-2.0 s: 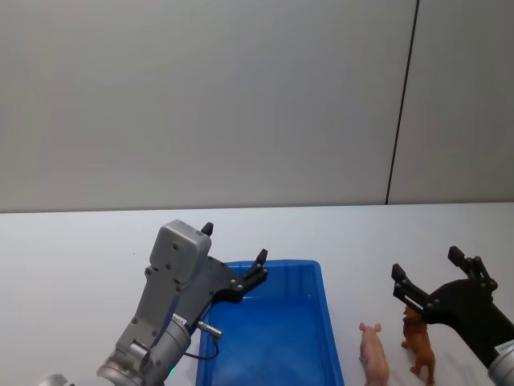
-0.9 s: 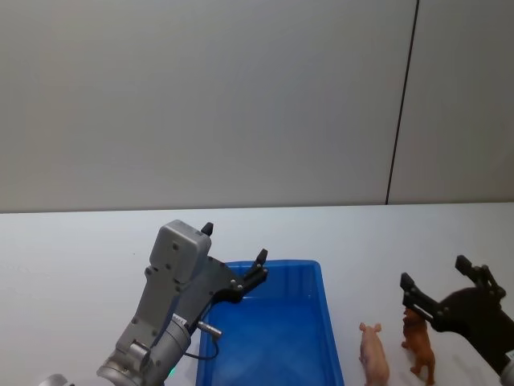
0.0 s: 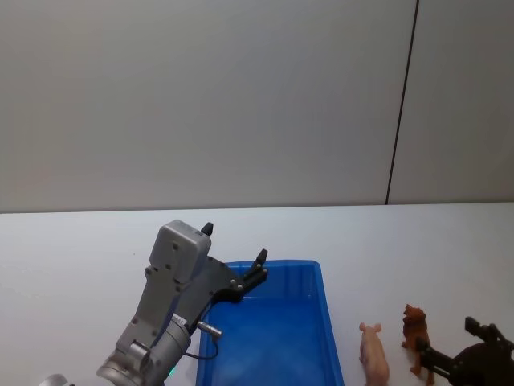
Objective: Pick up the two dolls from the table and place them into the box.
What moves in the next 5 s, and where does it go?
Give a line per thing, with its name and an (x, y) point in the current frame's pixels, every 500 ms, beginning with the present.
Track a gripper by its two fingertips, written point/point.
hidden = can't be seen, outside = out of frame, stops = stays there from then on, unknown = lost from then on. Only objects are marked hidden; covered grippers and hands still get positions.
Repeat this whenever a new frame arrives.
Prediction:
brown toy lion: (418, 343) (418, 343) (419, 341) (417, 317) (389, 275) (329, 270) (264, 331) (251, 343) stops
robot's right gripper: (418, 343)/(465, 325) (413, 355)/(450, 342) (417, 361)/(433, 356) (418, 344)/(430, 339) (393, 298)/(406, 292) (332, 290)/(343, 283) (293, 301)/(321, 283) (326, 310)/(366, 287) (361, 341)/(403, 319) (362, 367)/(400, 348) (364, 370)/(383, 361)

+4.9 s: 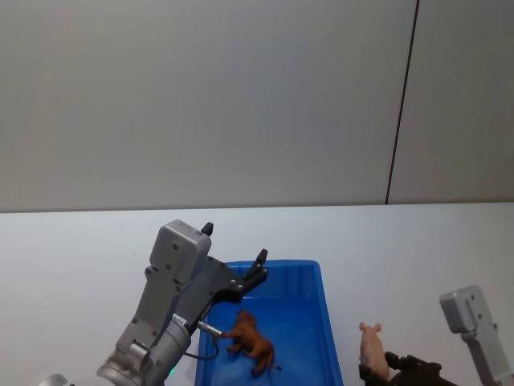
pink toy pig: (373, 355) (370, 336) (353, 285) (301, 327) (282, 347) (284, 351) stops
robot's left gripper: (208, 224)/(260, 250) (208, 224)/(260, 250) (208, 224)/(260, 250) (208, 224)/(260, 250) (208, 224)/(260, 250) (208, 224)/(260, 250) (192, 236)/(244, 261) (139, 286)/(194, 308) (108, 339)/(163, 360) (109, 367)/outside (117, 378)/outside
robot's right gripper: (362, 371)/(385, 360) (368, 355)/(383, 347) (350, 306)/(366, 298) (301, 288)/(324, 275) (293, 291)/(333, 270) (337, 300)/(377, 276) (353, 305)/(393, 279) (358, 306)/(398, 280) stops

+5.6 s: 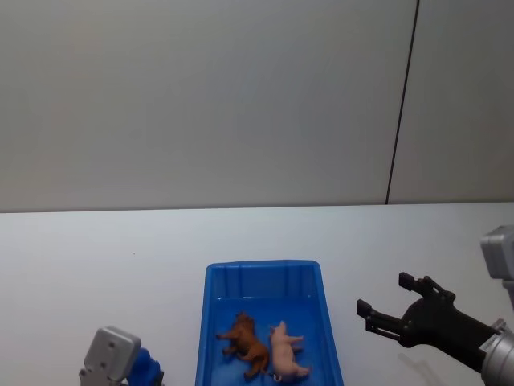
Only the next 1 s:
blue toy figure: (143, 371) (182, 372) (221, 373)
robot's left gripper: (130, 362)/(155, 372) (152, 305)/(173, 314) (203, 260)/(235, 279)

